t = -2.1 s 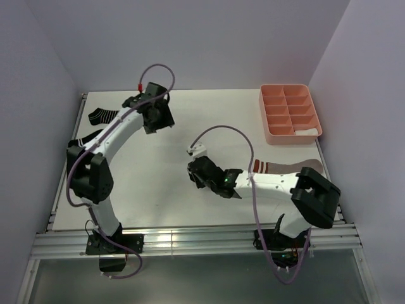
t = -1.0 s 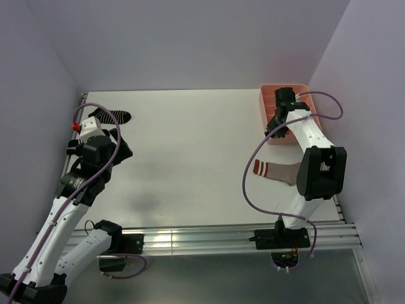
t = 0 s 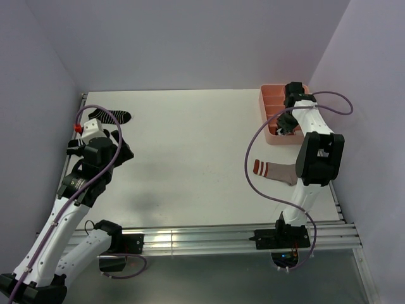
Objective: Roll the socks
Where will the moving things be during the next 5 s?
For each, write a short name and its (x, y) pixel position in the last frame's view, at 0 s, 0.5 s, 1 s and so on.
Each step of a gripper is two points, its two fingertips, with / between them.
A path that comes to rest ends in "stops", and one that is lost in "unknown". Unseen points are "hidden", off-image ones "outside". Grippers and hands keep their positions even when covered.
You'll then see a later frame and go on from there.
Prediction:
brown sock with red striped cuff: (289, 171) (289, 171) (289, 171) (289, 171) (289, 171) (289, 171) (289, 171) (275, 167) (231, 160) (200, 161) (191, 162)
robot's left gripper: (107, 154)/(127, 146) (107, 157)/(127, 148) (107, 157)/(127, 148) (107, 157)/(127, 148) (108, 158)/(128, 150) (110, 160)/(129, 151) (111, 158)/(134, 149) (113, 159)/(135, 150) (112, 161)/(134, 151) (112, 160)/(134, 151) (119, 164)/(140, 156)
robot's right gripper: (282, 131)/(284, 133) (279, 133)/(281, 135) (276, 129)/(282, 136) (277, 126)/(284, 134) (279, 128)/(280, 129) (275, 132)/(277, 135) (276, 132)/(283, 139) (256, 166)/(262, 169) (195, 162)/(201, 162) (173, 182)/(181, 178) (187, 154)/(193, 152)

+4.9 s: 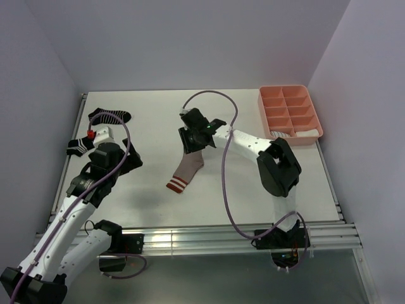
brown sock with red striped cuff: (189, 164) (195, 155) (199, 149) (199, 148) (201, 149) (205, 150) (203, 149) (198, 146) (193, 145) (191, 145) (189, 145)
robot's left gripper: (116, 164)/(138, 155) (127, 165)/(147, 157) (144, 163)/(163, 158) (166, 159)/(185, 160) (176, 166)/(194, 168) (195, 179)/(211, 184) (198, 151)/(212, 163) (198, 146)/(213, 155) (184, 144)/(201, 149) (196, 155)/(209, 168) (196, 166)/(206, 177)
robot's right gripper: (185, 152)/(191, 150) (191, 148)/(197, 147) (202, 136)/(210, 135) (218, 140)/(235, 140) (219, 155)/(233, 155) (225, 154)/(239, 154) (232, 153)/(246, 153) (235, 157)/(248, 158) (233, 158)/(247, 159) (236, 158)/(250, 159) (239, 159)/(253, 160)

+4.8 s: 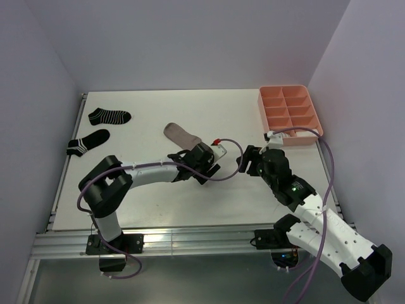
robot's left gripper: (196, 163)/(206, 176) (199, 166)/(207, 176) (205, 168)/(206, 169) (209, 174)/(210, 175) (207, 169)/(207, 169) (208, 167)/(209, 167) (208, 163)/(208, 163) (209, 160)/(210, 160) (209, 161)/(209, 161) (206, 160)/(208, 160) (203, 154)/(210, 157)
robot's right gripper: (238, 158)/(252, 160) (240, 160)/(254, 162) (241, 163)/(255, 164) (239, 164)/(252, 166) (230, 172)/(238, 173) (217, 175)/(223, 177) (209, 167)/(213, 170) (206, 165)/(210, 168) (206, 165)/(210, 167) (216, 162)/(221, 165) (220, 160)/(225, 162)

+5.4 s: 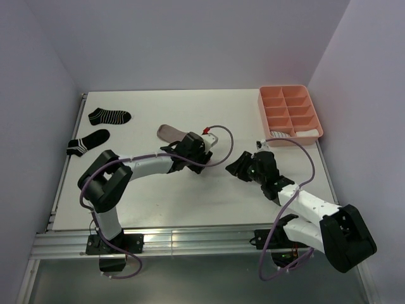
brown sock with red striped cuff: (184, 143) (185, 143) (186, 143) (189, 148) (189, 151) (188, 151) (187, 151) (187, 152) (187, 152) (186, 151) (184, 154)
robot's left gripper: (197, 161)/(204, 167) (201, 161)/(207, 168) (202, 164)/(203, 165) (209, 173)/(209, 173) (205, 172)/(205, 172) (205, 173)/(205, 173) (204, 173)/(204, 173) (204, 172)/(204, 172) (203, 172)/(204, 172) (193, 165)/(198, 163) (202, 164)/(209, 167)
robot's right gripper: (227, 167)/(232, 169) (229, 169)/(234, 171) (230, 170)/(234, 172) (228, 168)/(232, 171) (222, 168)/(226, 171) (210, 163)/(214, 166) (209, 165)/(213, 168) (207, 164)/(210, 168) (208, 166)/(208, 166) (212, 162)/(212, 162) (213, 162)/(213, 162)

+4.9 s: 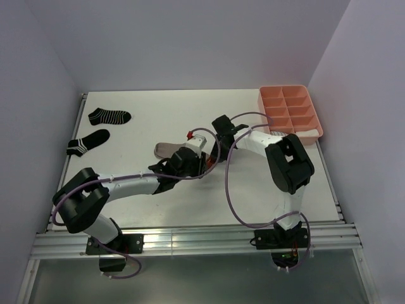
brown sock with red striped cuff: (184, 154) (184, 156) (181, 159) (180, 160) (179, 161) (179, 161) (178, 161) (178, 161) (176, 162) stops
robot's left gripper: (201, 164)/(207, 167) (207, 167)/(215, 172) (207, 165)/(214, 170) (205, 166)/(211, 170) (204, 170)/(210, 174) (204, 170)/(210, 174) (203, 171)/(208, 174) (204, 172)/(205, 173) (200, 175)/(201, 176) (199, 176)/(200, 176) (195, 177)/(196, 177)
robot's right gripper: (213, 162)/(213, 162) (213, 165)/(213, 165) (210, 168)/(210, 168) (209, 168)/(209, 168) (209, 169)/(209, 169) (208, 170)/(208, 170) (208, 170)/(208, 170) (207, 170)/(207, 170) (204, 159)/(210, 162) (212, 155)/(220, 160) (205, 168)/(213, 174)

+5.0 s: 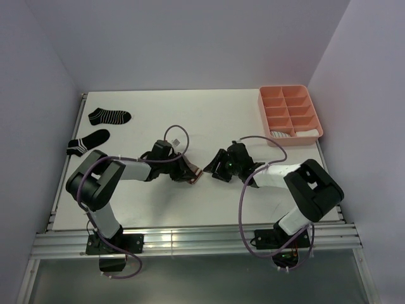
brown sock with red striped cuff: (175, 165) (175, 165) (175, 165) (175, 163) (177, 164) (178, 165) (176, 167) (174, 168) (173, 169) (171, 170) (168, 171)
robot's left gripper: (195, 178)/(196, 177) (196, 178)/(196, 177) (195, 179)/(195, 178) (184, 175)/(190, 172) (181, 170)/(188, 170) (199, 168)/(209, 171) (200, 172)/(209, 175) (195, 173)/(203, 175) (194, 178)/(199, 179) (197, 180)/(197, 180) (190, 182)/(190, 182)
robot's right gripper: (204, 169)/(212, 174) (197, 168)/(203, 173) (198, 172)/(198, 172) (200, 166)/(200, 166) (206, 167)/(206, 167) (206, 168)/(206, 168) (203, 170)/(203, 170) stops

